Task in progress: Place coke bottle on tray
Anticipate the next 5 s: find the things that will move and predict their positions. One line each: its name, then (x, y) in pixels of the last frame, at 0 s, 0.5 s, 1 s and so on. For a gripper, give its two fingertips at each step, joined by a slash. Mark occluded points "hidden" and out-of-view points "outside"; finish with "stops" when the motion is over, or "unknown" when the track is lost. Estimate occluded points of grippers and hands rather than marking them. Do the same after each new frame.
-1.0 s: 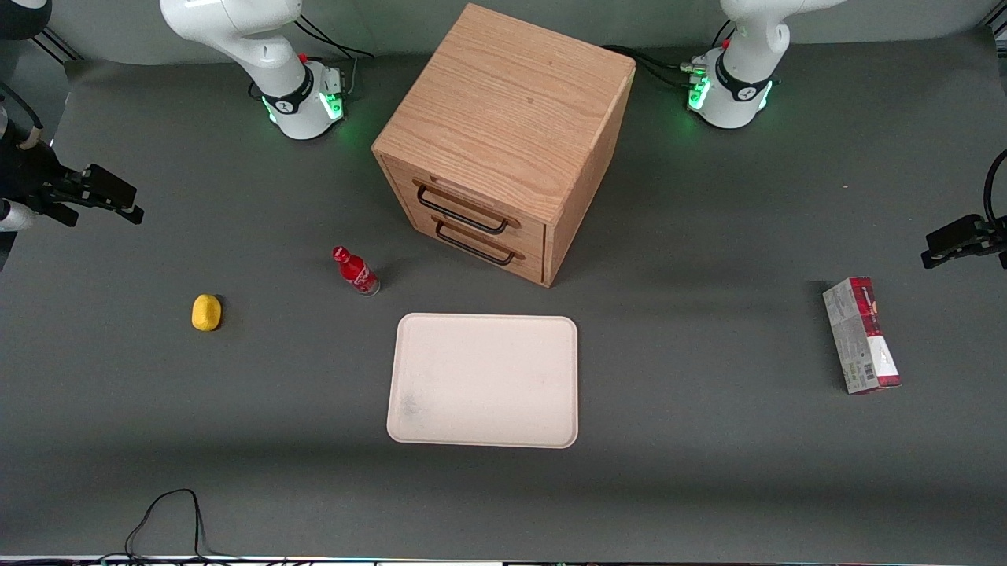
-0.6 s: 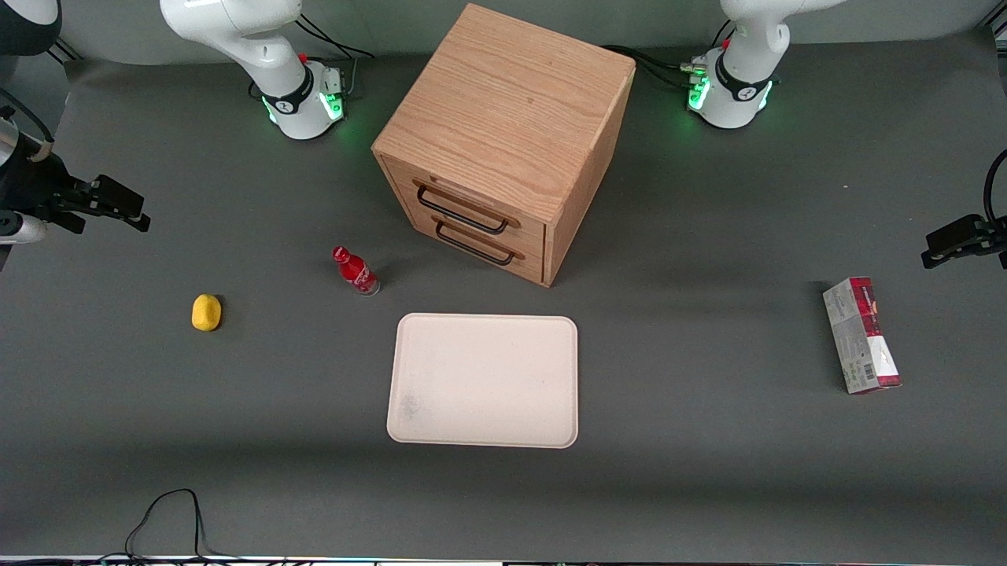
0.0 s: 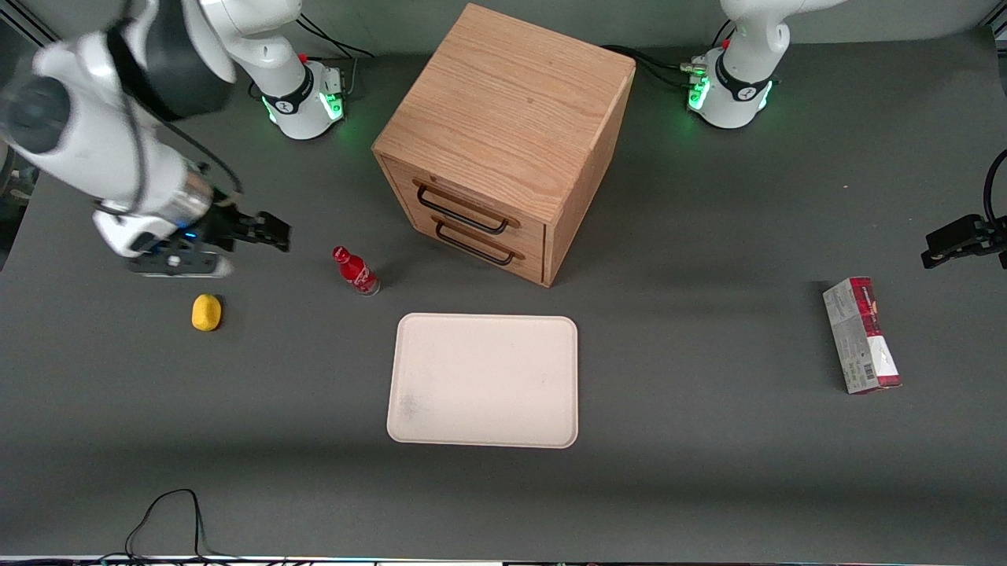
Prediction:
red coke bottle: (357, 272) (357, 272) (357, 272) (357, 272) (348, 274) (331, 279) (319, 292) (337, 360) (400, 412) (415, 406) (415, 406)
gripper: (236, 247)/(287, 247) (299, 256)/(344, 256) (316, 260)/(359, 259) (331, 267)/(358, 267) (342, 265)/(360, 265) (335, 268)/(354, 267) (282, 274)/(307, 272) (310, 353)/(335, 350) (376, 406)/(397, 402) (390, 404)/(410, 400) (365, 407)/(414, 398)

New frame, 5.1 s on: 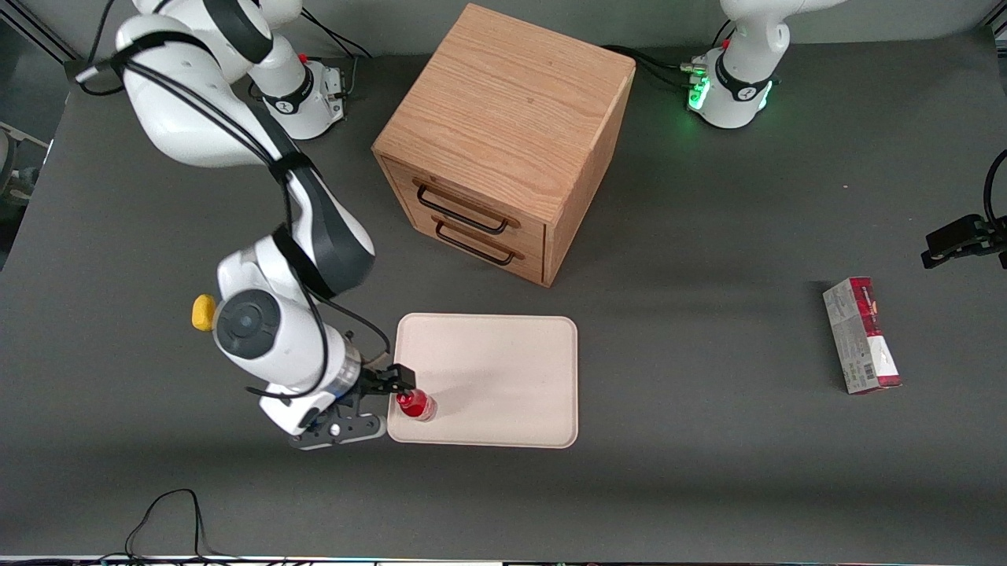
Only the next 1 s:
gripper: (357, 403)/(407, 393) (251, 337)/(307, 334) (171, 228)/(223, 231)

